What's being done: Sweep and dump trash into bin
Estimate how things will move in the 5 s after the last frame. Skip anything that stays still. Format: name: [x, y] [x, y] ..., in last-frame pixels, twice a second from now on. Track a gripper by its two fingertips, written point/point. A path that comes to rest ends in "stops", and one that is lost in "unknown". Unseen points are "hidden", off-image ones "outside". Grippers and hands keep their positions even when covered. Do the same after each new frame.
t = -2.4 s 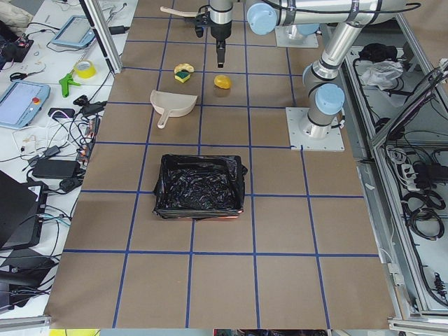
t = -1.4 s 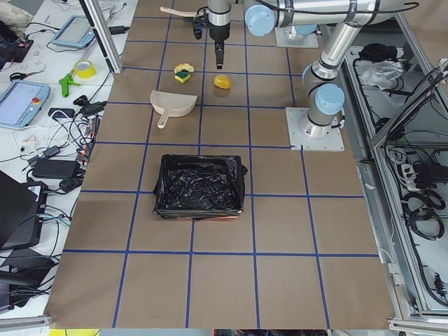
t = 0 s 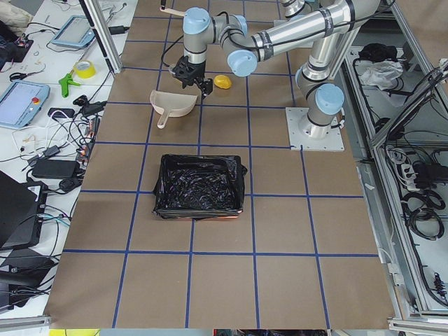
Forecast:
beige dustpan: [173, 106] [173, 106] [173, 106] [173, 106] [173, 106] [173, 106] [175, 103] [178, 100] [180, 97] stops
robot's left gripper: [203, 98]/[185, 88] [194, 103]/[174, 97] [181, 109]/[161, 105] [172, 115]/[153, 112] [170, 120]/[152, 117] [174, 122]/[157, 120] [171, 121]/[164, 120] [169, 114]/[163, 112] stops
robot's right gripper: [163, 9]/outside [168, 15]/[169, 6] [171, 16]/[171, 10] [171, 15]/[171, 11] [170, 13]/[170, 10] [165, 10]/[166, 7] [163, 26]/[164, 24] [165, 38]/[166, 35] [167, 45]/[168, 42] [165, 52]/[167, 49] [163, 58]/[165, 55]

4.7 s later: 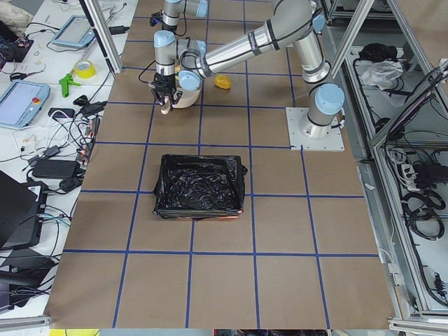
beige hand brush: hidden hidden [175, 63] hidden hidden hidden hidden [197, 48] hidden hidden hidden
robot's right gripper: [164, 54]/[166, 52] [161, 61]/[164, 58] [161, 68]/[163, 66] [164, 74]/[166, 72] [165, 59]/[167, 57] [174, 42]/[176, 39] [188, 37]/[189, 34] [186, 40]/[188, 38] [173, 44]/[175, 41] [170, 46]/[172, 43] [172, 48]/[174, 45]

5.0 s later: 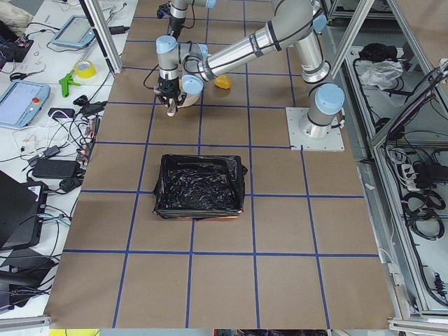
beige dustpan: [181, 94] [180, 94] [179, 94] [178, 94] [177, 93] [177, 93] [177, 93] [179, 94] [183, 97] [187, 99] [193, 100]
beige hand brush: hidden hidden hidden hidden [171, 61] [172, 62] [174, 62] [177, 61] [182, 58] [187, 55] [193, 54]
robot's left gripper: [176, 111]/[170, 111] [177, 112]/[170, 112] [176, 112]/[170, 112] [177, 112]/[170, 111] [178, 112]/[171, 112] [178, 112]/[171, 112] [177, 112]/[171, 112] [177, 112]/[171, 111] [180, 116]/[174, 116] [186, 117]/[180, 117] [195, 120]/[189, 120]
robot's right gripper: [172, 48]/[174, 45] [174, 50]/[176, 47] [171, 51]/[173, 48] [164, 56]/[166, 54] [157, 60]/[159, 57] [156, 61]/[159, 59] [156, 61]/[159, 60] [163, 61]/[166, 60] [169, 58]/[172, 56] [174, 54]/[177, 52] [181, 52]/[184, 50]

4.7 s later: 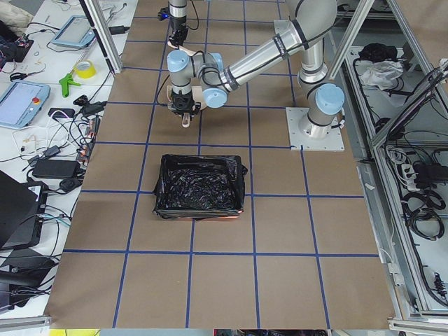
beige dustpan: [189, 100] [196, 101] [202, 101] [205, 103] stops
beige hand brush: [189, 54] [197, 55] [202, 56] [205, 58] [207, 60] [209, 62] [211, 64] [210, 67] [207, 71] [203, 77] [200, 82]
orange-yellow potato: hidden hidden hidden hidden [223, 82] [223, 82] [223, 82] [221, 83] [219, 88] [218, 94] [216, 100]
robot's left gripper: [191, 120]/[184, 119] [199, 120]/[193, 120] [203, 121]/[197, 121] [205, 122]/[198, 121] [205, 124]/[199, 123] [203, 126]/[197, 125] [201, 124]/[195, 122] stops
robot's right gripper: [177, 52]/[180, 50] [184, 52]/[187, 50] [188, 51]/[191, 49] [190, 53]/[192, 52] [193, 56]/[195, 54] [198, 60]/[200, 57] [198, 61]/[201, 59] [197, 64]/[199, 62] [192, 67]/[194, 65] [187, 72]/[190, 70] [185, 77]/[188, 75]

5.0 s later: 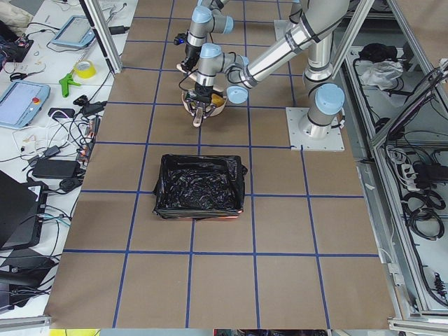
beige dustpan: [204, 104] [204, 104] [203, 104] [202, 100] [200, 94] [192, 98] [194, 123] [201, 157] [200, 177] [197, 193] [192, 199]
beige hand brush: [200, 82] [200, 73] [200, 65] [198, 49] [196, 28] [193, 18] [190, 14] stops
orange-yellow potato: [216, 100] [214, 101] [213, 102] [212, 98] [210, 91] [202, 96] [204, 122] [210, 155] [212, 171] [213, 183] [214, 185]
pale yellow croissant: hidden hidden hidden hidden hidden hidden hidden [196, 150] [194, 164] [191, 180] [198, 188]
robot's left gripper: [201, 122]/[194, 121] [200, 122]/[193, 120] [199, 122]/[193, 120] [199, 117]/[193, 116] [198, 113]/[191, 112] [187, 120]/[179, 119] [185, 154]/[177, 152] [183, 185]/[175, 181] [180, 213]/[171, 208] [174, 217]/[166, 212] [160, 205]/[153, 200]
robot's right gripper: [185, 76]/[188, 75] [187, 80]/[190, 78] [187, 68]/[189, 66] [184, 48]/[186, 46] [180, 27]/[181, 25] [178, 18]/[178, 16] [172, 14]/[173, 12] stops

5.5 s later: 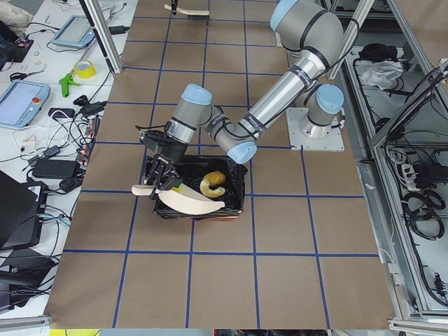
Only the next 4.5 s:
beige dustpan: [183, 198] [174, 186] [169, 174] [170, 163] [169, 157] [172, 145] [178, 128] [185, 111] [185, 102] [179, 99]
yellow and green sponge: [176, 188] hidden hidden [182, 188] [197, 198] [204, 203] stops
robot's left gripper: [151, 200]/[145, 195] [143, 189]/[137, 184] [131, 156]/[127, 152] [133, 139]/[129, 138] [131, 130]/[127, 129] [133, 134]/[130, 132] [150, 126]/[145, 122] [168, 119]/[161, 116] stops
robot's right gripper: [174, 15]/[175, 10] [173, 11]/[174, 7] [177, 3]/outside outside outside outside outside outside outside outside

